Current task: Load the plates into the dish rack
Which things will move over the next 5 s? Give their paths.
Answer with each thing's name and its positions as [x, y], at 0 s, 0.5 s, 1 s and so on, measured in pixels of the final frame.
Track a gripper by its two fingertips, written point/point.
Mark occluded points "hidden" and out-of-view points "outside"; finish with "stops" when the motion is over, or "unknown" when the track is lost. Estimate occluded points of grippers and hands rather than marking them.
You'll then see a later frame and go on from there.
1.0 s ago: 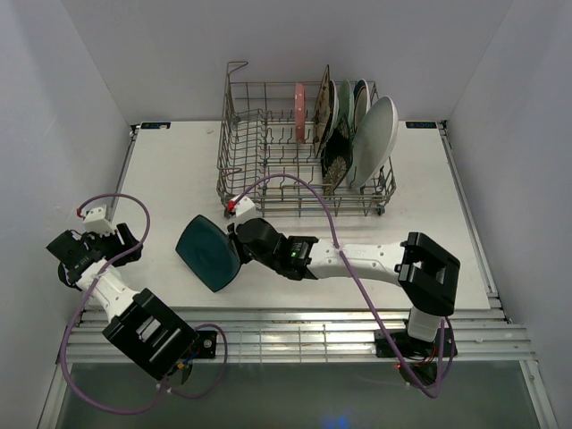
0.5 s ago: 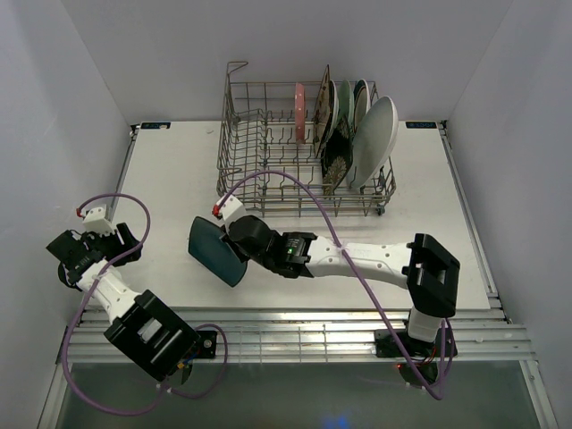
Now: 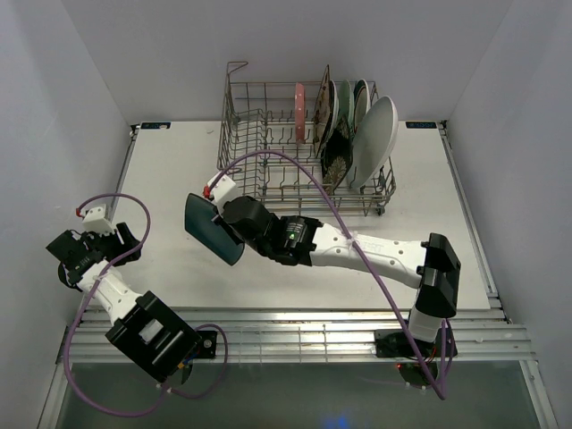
teal square plate: [214, 229] [222, 188] [249, 142] [299, 122] [318, 125] [317, 139] [318, 147] [319, 153] [319, 155] stops
robot's right gripper: [227, 217]/[227, 217] [236, 178]/[237, 178] [273, 131]/[274, 131] [328, 101]/[329, 101] [341, 107]/[342, 107] [327, 120]/[328, 120] [328, 125]/[329, 125] [328, 131]/[328, 131] [327, 136]/[328, 136] [327, 146]/[328, 146] [330, 149]/[333, 149]

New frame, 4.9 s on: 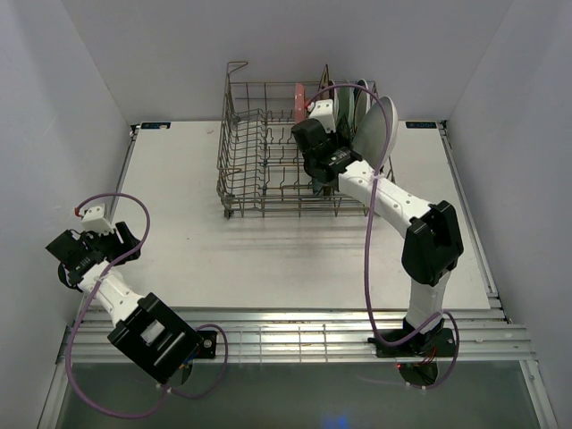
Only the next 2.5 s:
robot's left gripper: [119, 246]/[140, 242] [119, 246]/[139, 242] [120, 245]/[140, 240] [118, 221]/[139, 218] [139, 190]/[165, 191] [156, 188]/[180, 189]
robot's right gripper: [329, 149]/[332, 148] [327, 145]/[341, 144] [332, 151]/[365, 149] [347, 186]/[379, 184] [356, 205]/[387, 203] [362, 223]/[391, 221]

